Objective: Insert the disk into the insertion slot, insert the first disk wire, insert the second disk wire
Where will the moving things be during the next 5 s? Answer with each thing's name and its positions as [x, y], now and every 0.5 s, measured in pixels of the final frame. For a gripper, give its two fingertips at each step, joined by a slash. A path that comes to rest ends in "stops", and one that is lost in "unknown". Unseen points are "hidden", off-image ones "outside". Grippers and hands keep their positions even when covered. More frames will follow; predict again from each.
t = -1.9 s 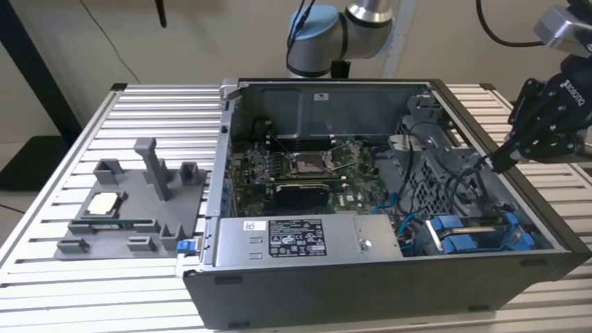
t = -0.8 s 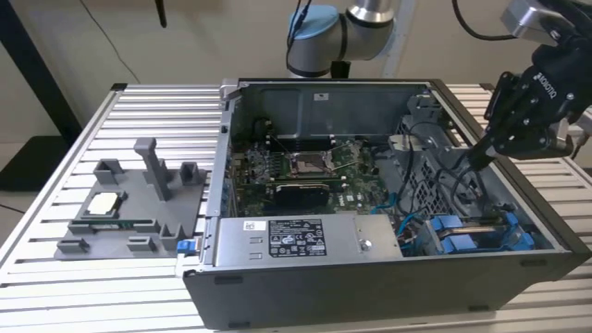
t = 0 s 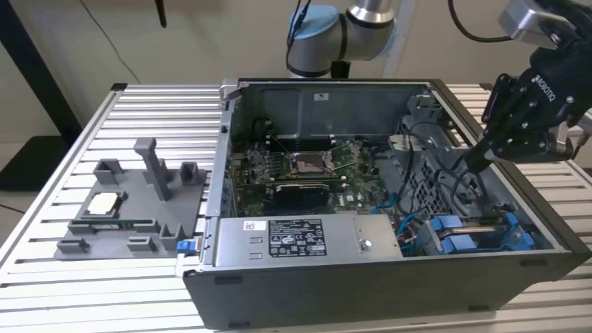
gripper: [473, 162]/[474, 165] [474, 164]/[475, 168] [476, 168]/[477, 172] [478, 173]/[479, 176] [479, 176]/[481, 180] [480, 179]/[482, 183] [479, 181]/[481, 184] [477, 184]/[479, 188] [474, 187]/[476, 191] [473, 189]/[475, 193] [479, 190]/[481, 194]

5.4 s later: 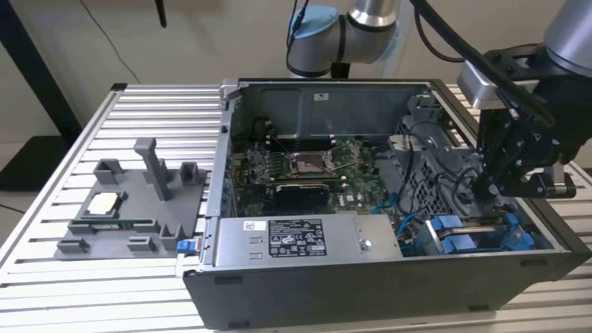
gripper: [481, 191]/[483, 195] [482, 195]/[484, 199] [480, 197]/[483, 201] [481, 198]/[484, 202] [480, 201]/[482, 205] [477, 205]/[479, 209] [475, 209]/[478, 213] stops

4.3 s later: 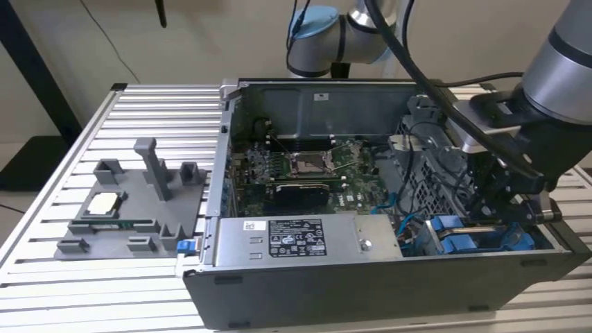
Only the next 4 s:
gripper: [475, 211]/[477, 214] [476, 211]/[478, 215] [475, 213]/[477, 217] [474, 215]/[476, 219] [479, 202]/[486, 212] [488, 190]/[495, 200] [495, 180]/[501, 189] [502, 167]/[510, 177] [506, 161]/[514, 171]

